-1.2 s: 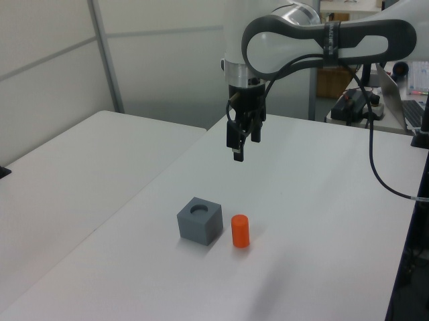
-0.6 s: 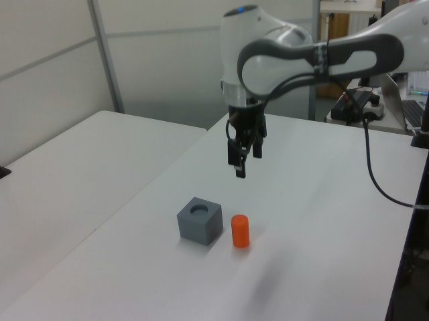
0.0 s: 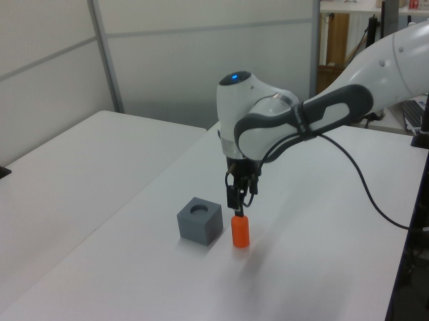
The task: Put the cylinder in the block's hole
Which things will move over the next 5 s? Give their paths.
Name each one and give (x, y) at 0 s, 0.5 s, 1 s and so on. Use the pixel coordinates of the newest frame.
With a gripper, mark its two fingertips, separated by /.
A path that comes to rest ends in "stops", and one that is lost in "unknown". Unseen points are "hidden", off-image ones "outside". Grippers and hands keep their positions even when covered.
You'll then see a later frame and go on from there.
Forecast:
orange cylinder: (240, 231) (240, 231) (241, 229) (233, 206) (215, 171) (202, 188) (196, 200) (195, 200) (197, 202) stops
gripper: (253, 195)/(239, 216) (252, 209)/(239, 231) (249, 216)/(241, 229) (244, 203)/(237, 215) (223, 155)/(214, 165) (209, 177)/(200, 187) (203, 188)/(195, 198) (202, 188)/(194, 199) (206, 189)/(198, 199) (210, 183)/(195, 202) (219, 157)/(202, 176)

